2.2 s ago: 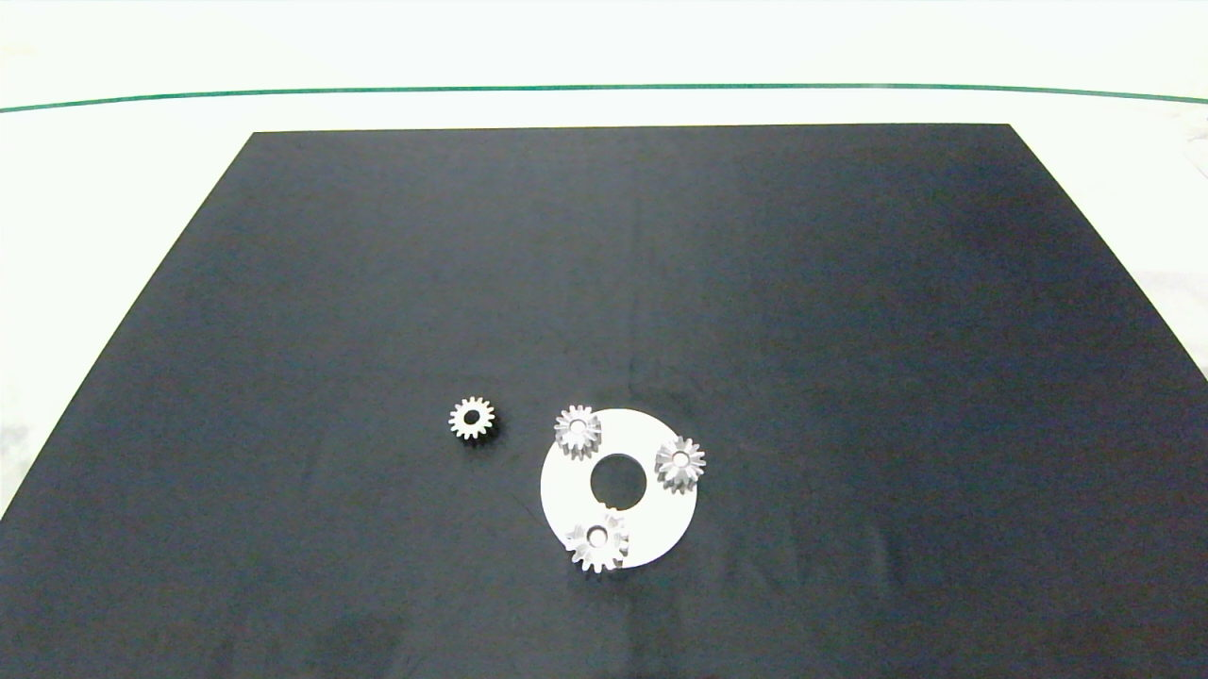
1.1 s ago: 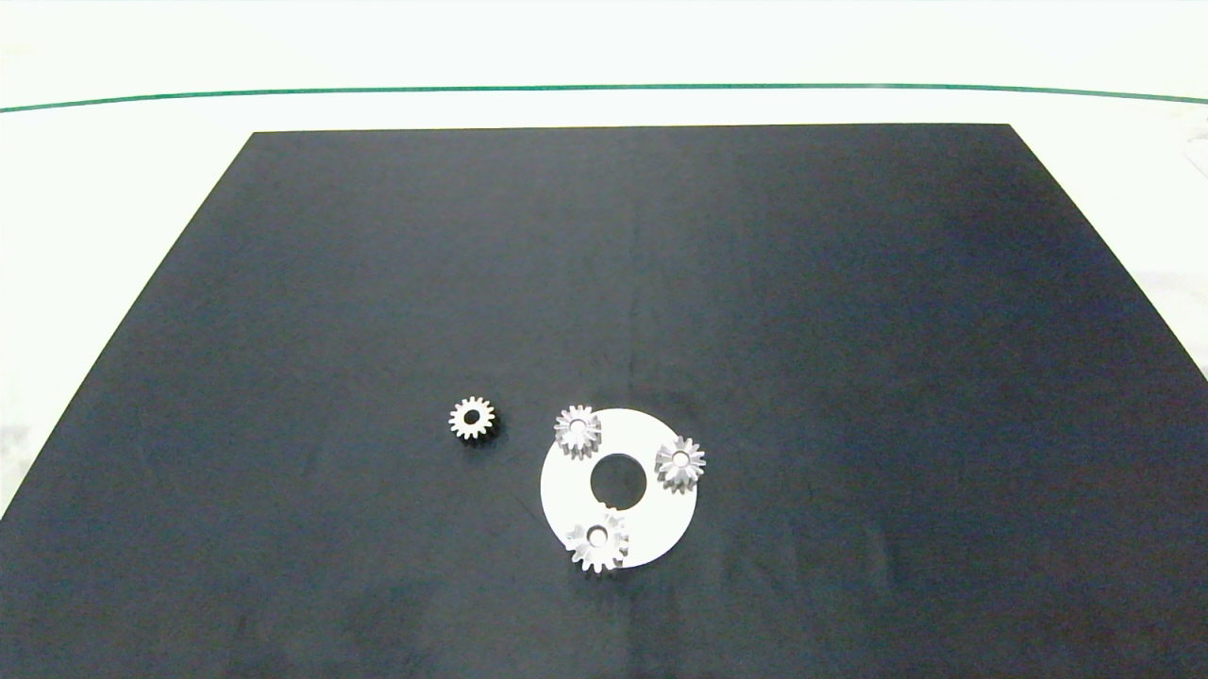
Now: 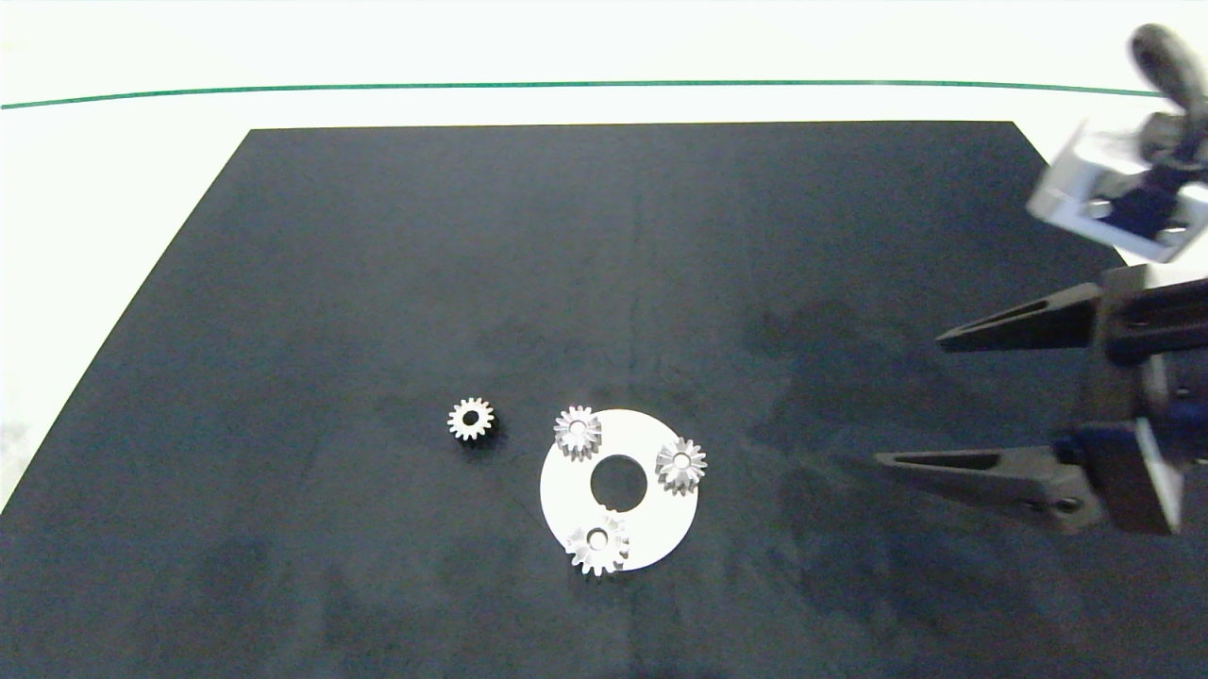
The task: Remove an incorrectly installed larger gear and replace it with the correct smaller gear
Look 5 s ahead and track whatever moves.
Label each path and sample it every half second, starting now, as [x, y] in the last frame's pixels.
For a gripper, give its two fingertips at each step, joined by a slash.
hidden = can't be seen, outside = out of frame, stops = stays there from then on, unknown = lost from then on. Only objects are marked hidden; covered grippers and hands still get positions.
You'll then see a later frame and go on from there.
large silver gear: [598, 541] hidden hidden hidden hidden hidden hidden hidden hidden hidden [757, 573]
right gripper: [876, 458]/[936, 341] [748, 521]/[824, 403] [621, 583]/[711, 464] [540, 619]/[636, 505] [554, 604]/[634, 505] [567, 590]/[633, 505] [575, 577]/[627, 510] [580, 566]/[619, 517] [577, 558]/[613, 513] [589, 539]/[626, 492] [701, 583]/[742, 535]

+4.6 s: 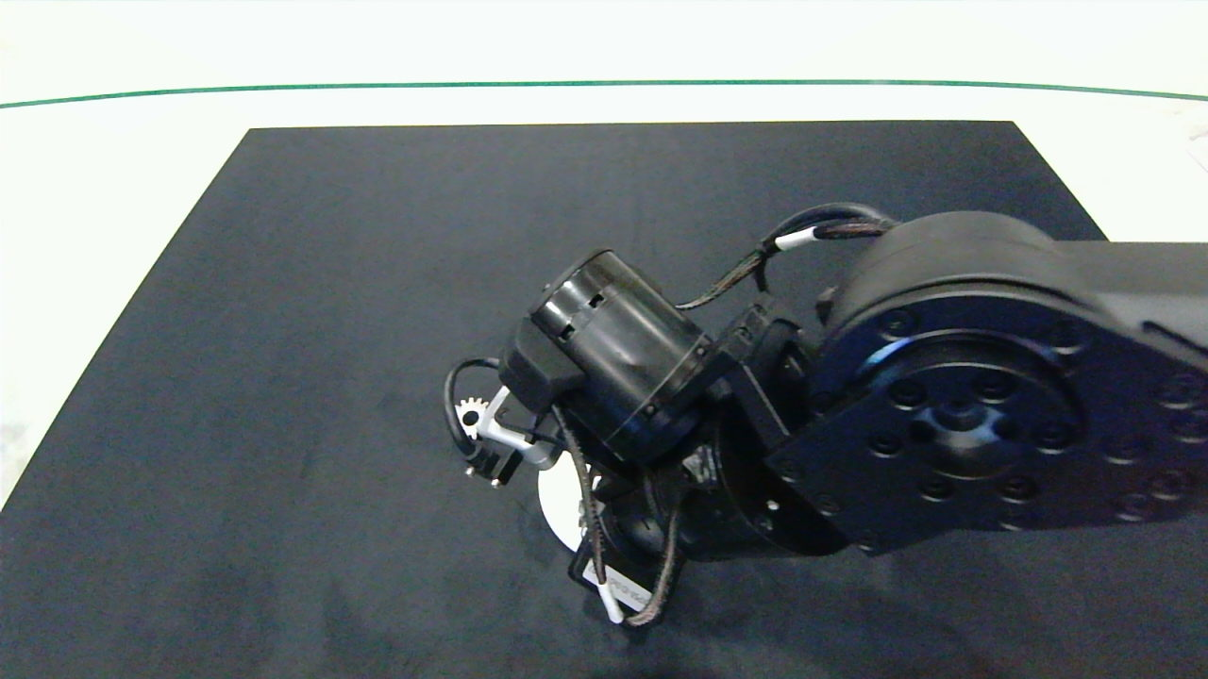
large silver gear: hidden [757, 573] [795, 607] [804, 620] stops
right gripper: [593, 534]/[630, 487] [729, 596]/[770, 547] [776, 633]/[816, 584] [780, 651]/[833, 588] [860, 675]/[959, 612] outside outside outside outside outside outside
left gripper: outside outside outside outside outside [334, 356]/[215, 292] [405, 393]/[293, 321] [493, 439]/[390, 358] [526, 459]/[431, 378] [515, 454]/[443, 390] [498, 442]/[454, 402]

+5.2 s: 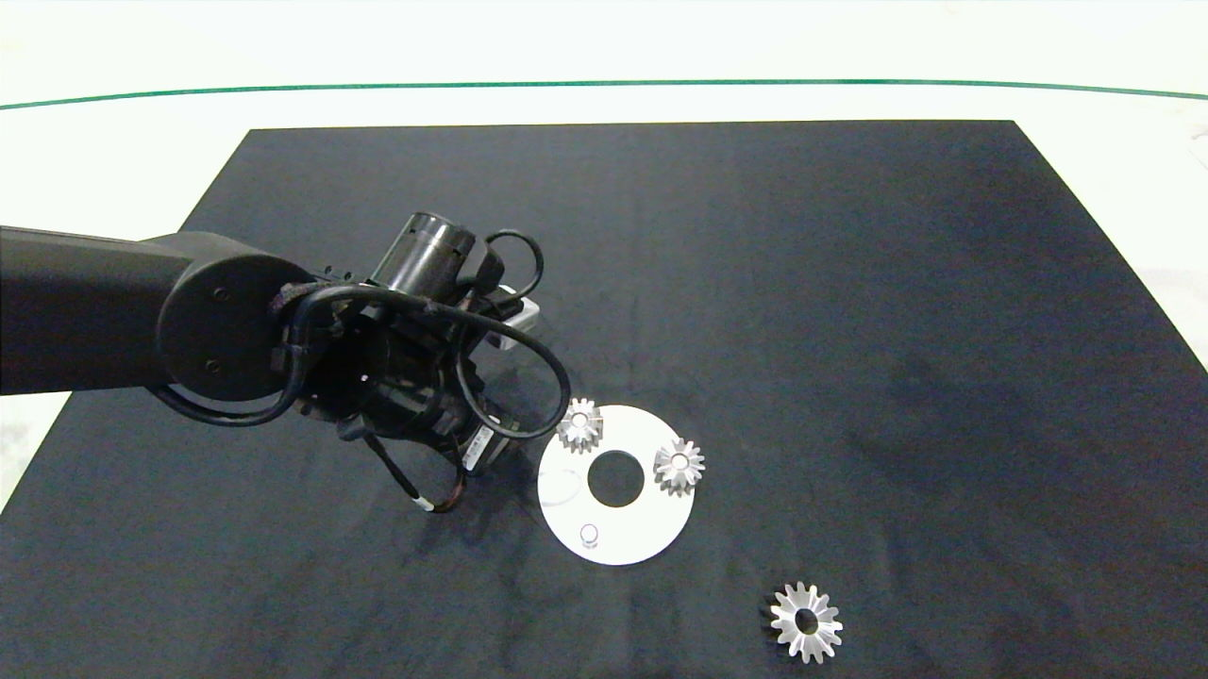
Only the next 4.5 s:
left gripper: [493, 438]/[459, 407] [491, 437]/[459, 407] [488, 439]/[457, 411] [479, 464]/[446, 434] [470, 489]/[435, 458] [525, 517]/[491, 483] [573, 537]/[539, 503] [594, 544]/[560, 510] [605, 546]/[571, 512] [606, 547]/[572, 513]

